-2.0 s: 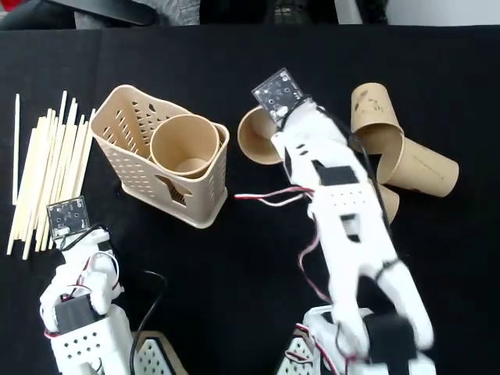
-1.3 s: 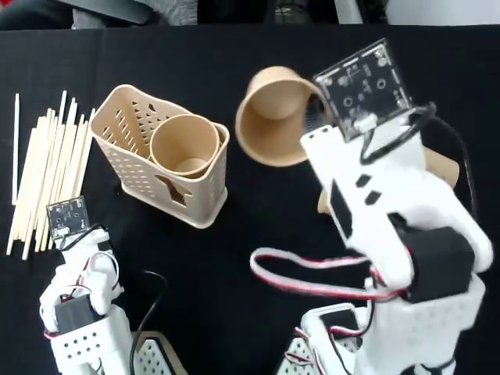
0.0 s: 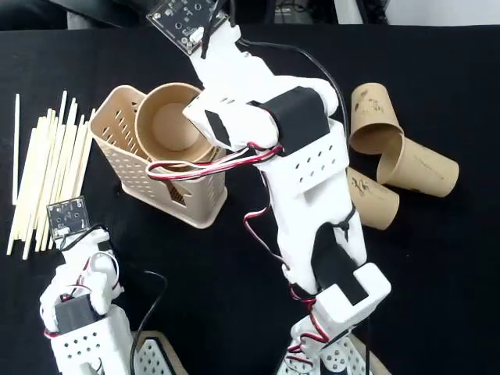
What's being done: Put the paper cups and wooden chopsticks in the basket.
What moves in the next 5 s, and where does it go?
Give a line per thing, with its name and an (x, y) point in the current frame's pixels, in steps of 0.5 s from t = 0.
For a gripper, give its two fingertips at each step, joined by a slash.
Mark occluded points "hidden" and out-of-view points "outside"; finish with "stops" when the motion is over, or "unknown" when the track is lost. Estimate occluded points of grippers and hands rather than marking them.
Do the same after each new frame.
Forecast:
brown paper cup: (178, 127) (183, 138) (181, 142) (186, 149) stops
brown paper cup: (416, 166) (416, 166) (416, 166) (416, 166) (416, 166) (417, 169) (420, 177) (423, 186) (431, 178) (380, 130) (255, 139)
brown paper cup: (358, 196) (358, 196) (358, 196) (358, 196) (358, 196) (357, 197) (356, 200) (355, 203) (350, 232) (349, 243) (349, 243)
right gripper: (200, 105)/(205, 100) (205, 118)/(211, 113) (201, 120)/(211, 112) (225, 112)/(246, 99) (353, 137)/(377, 125) (394, 155)/(413, 141) (410, 158)/(422, 149) (427, 162)/(431, 157) (446, 160)/(452, 155) (403, 122)/(409, 118) (282, 111)/(288, 106)

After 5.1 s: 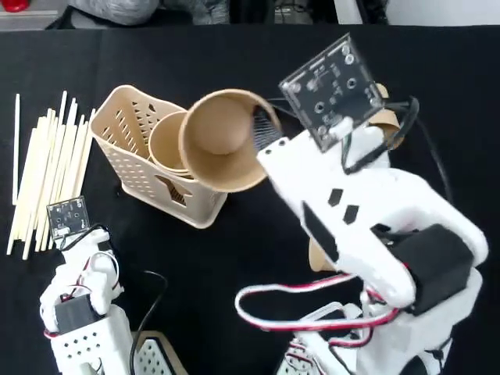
brown paper cup: (230, 141) (180, 129) (180, 136) (184, 144) stops
brown paper cup: (376, 120) (376, 120) (376, 120) (376, 120) (376, 120) (376, 120) (372, 123) (365, 130) (337, 120) (303, 107) (269, 111)
right gripper: (258, 109)/(264, 103) (202, 99)/(207, 94) (198, 115)/(205, 109) (252, 119)/(270, 108) (302, 129)/(324, 117) (347, 142)/(370, 129) (371, 143)/(388, 134) (379, 136)/(386, 132) (357, 116)/(363, 113) (329, 93)/(335, 89) (298, 90)/(304, 85)

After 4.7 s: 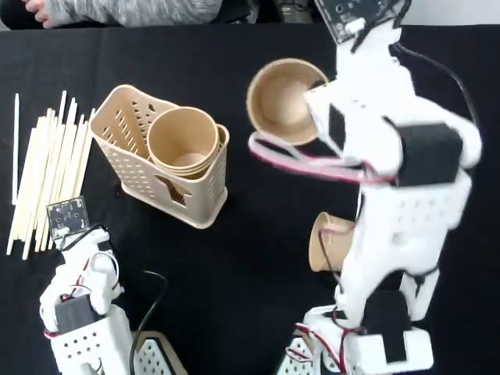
brown paper cup: (289, 102) (256, 118) (222, 134) (209, 138) (202, 138) (194, 138) (186, 137) (179, 137) (176, 138) (180, 139) (184, 141)
right gripper: (317, 84)/(323, 80) (285, 94)/(291, 89) (252, 105)/(258, 99) (237, 107)/(244, 100) (228, 106)/(234, 100) (218, 106)/(224, 99) (206, 96)/(220, 87) (195, 84)/(217, 73) (208, 88)/(234, 75) (258, 116)/(282, 103) (308, 145)/(330, 130)

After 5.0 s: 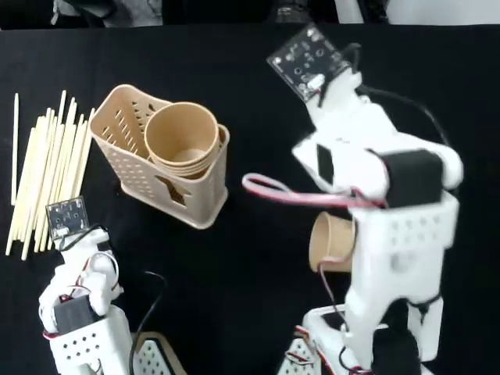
brown paper cup: (349, 243) (349, 243) (349, 243) (349, 243) (347, 249) (352, 258) (336, 234) (294, 210) (284, 177) (241, 130) (212, 119)
right gripper: (308, 145)/(330, 130) (322, 220)/(341, 202) (327, 234)/(344, 213) (327, 231)/(338, 213) (323, 236)/(331, 224) (340, 232)/(345, 226) (329, 207)/(335, 201) (293, 181)/(298, 177) (299, 149)/(305, 145) (280, 103)/(287, 97) (247, 91)/(254, 86)

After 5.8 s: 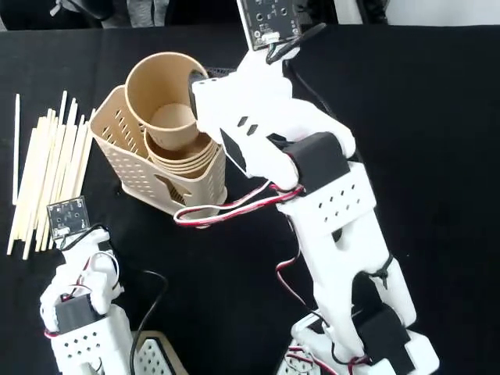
brown paper cup: (167, 101) (174, 118) (181, 135) (183, 138) (183, 138) (183, 138) (183, 138) (183, 138) (186, 136) stops
right gripper: (195, 73)/(202, 69) (215, 85)/(232, 77) (236, 98)/(262, 86) (250, 138)/(272, 127) (263, 185)/(278, 177) (267, 222)/(275, 216) (232, 218)/(239, 212) (198, 213)/(203, 207) (215, 197)/(220, 191) (204, 195)/(209, 189) (193, 195)/(198, 190)

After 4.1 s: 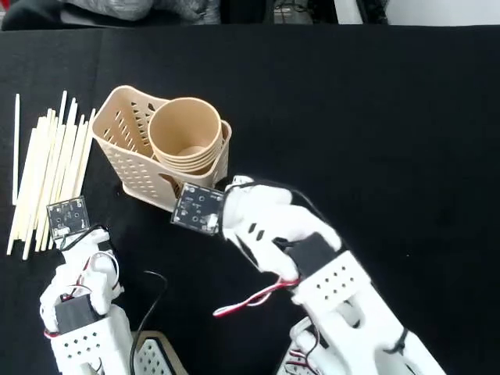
brown paper cup: (189, 147) (189, 147) (193, 142) (200, 135) stops
brown paper cup: (187, 144) (187, 144) (192, 139) (199, 132) stops
brown paper cup: (187, 140) (187, 140) (191, 135) (198, 128) stops
brown paper cup: (186, 136) (186, 136) (190, 131) (197, 124) stops
brown paper cup: (190, 151) (190, 151) (194, 146) (200, 139) stops
right gripper: (219, 191)/(224, 186) (200, 196)/(205, 190) (197, 192)/(202, 186) (220, 177)/(225, 172) (248, 180)/(254, 176) (286, 207)/(292, 204) (316, 228)/(323, 226) (315, 227)/(322, 225) (315, 227)/(322, 224) (315, 227)/(322, 224) (311, 228)/(318, 226)

